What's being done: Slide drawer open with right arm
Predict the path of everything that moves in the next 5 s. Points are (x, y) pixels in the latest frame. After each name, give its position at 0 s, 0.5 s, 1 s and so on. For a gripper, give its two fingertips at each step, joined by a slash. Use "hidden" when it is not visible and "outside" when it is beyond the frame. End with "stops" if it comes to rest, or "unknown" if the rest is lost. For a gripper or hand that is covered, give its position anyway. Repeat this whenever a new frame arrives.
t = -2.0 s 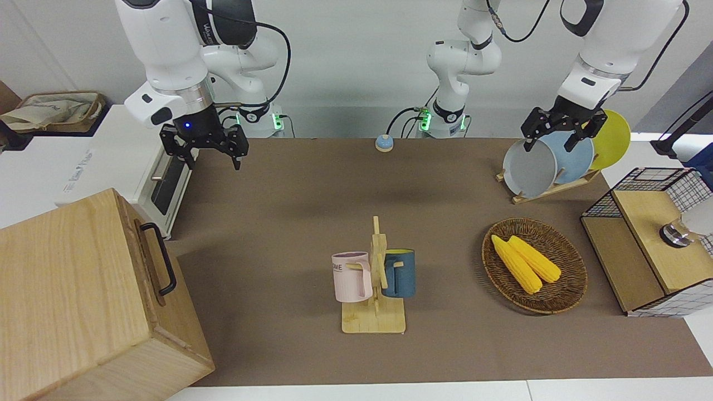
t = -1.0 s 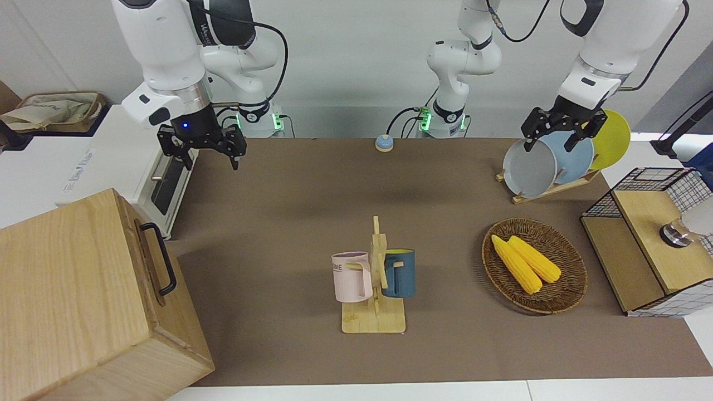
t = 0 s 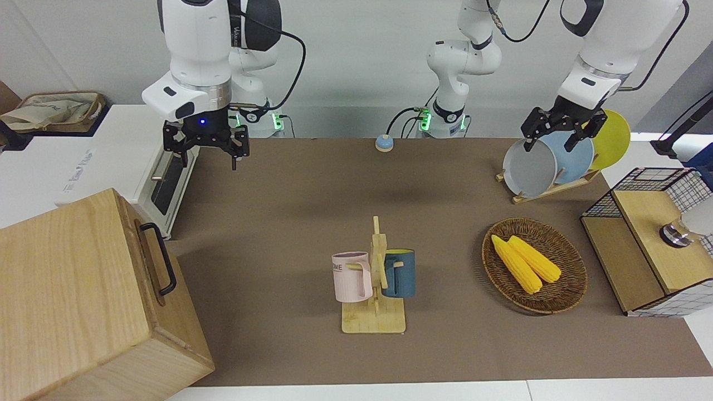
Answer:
wooden drawer with black handle: (98, 297) (98, 297) (98, 297) (98, 297) (98, 297) (98, 297) (98, 297) (98, 297) (98, 297) (110, 291) (125, 284)
robot's right gripper: (188, 164)/(233, 167) (183, 163)/(229, 171) (175, 186)/(217, 198) (170, 215)/(205, 226) (178, 238)/(202, 252) (155, 251)/(178, 266) (155, 262)/(174, 277) (148, 269)/(162, 280) (151, 266)/(158, 273) (155, 266)/(158, 270) (176, 257)/(178, 259)

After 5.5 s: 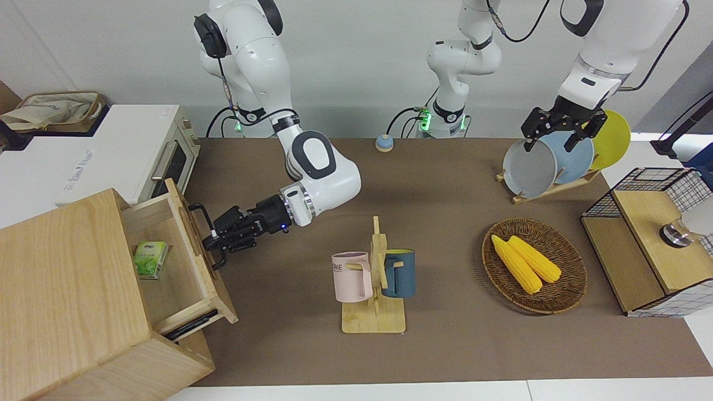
wooden drawer with black handle: (138, 277) (162, 267) (184, 256) (201, 248) (208, 245) stops
small green packet: (149, 260) (174, 247) (198, 236) (216, 228) (223, 225) stops
robot's right gripper: (202, 246)/(203, 248) (231, 231)/(232, 234) (253, 221)/(254, 224) (270, 213)/(271, 215) (279, 208)/(280, 210) (280, 206)/(281, 209) (286, 191)/(291, 207) (288, 187)/(295, 209) (289, 183)/(305, 204) (296, 172)/(321, 190) (263, 158)/(302, 170)

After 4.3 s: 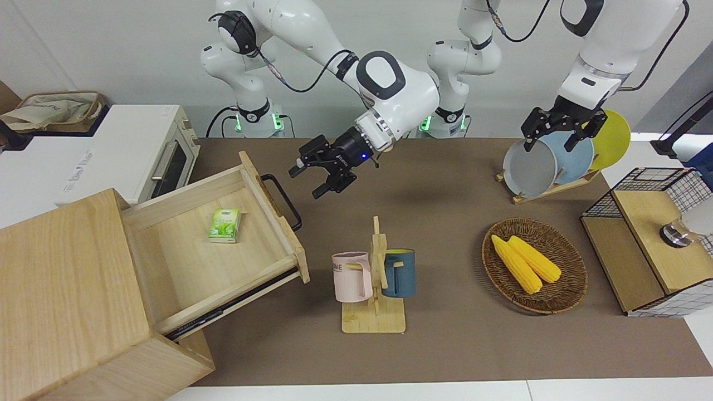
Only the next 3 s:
robot's right gripper: (292, 176)/(313, 196) (279, 161)/(314, 175) (236, 151)/(280, 159) (201, 155)/(246, 154) (167, 163)/(211, 155) (172, 165)/(215, 158) (176, 164)/(219, 159)

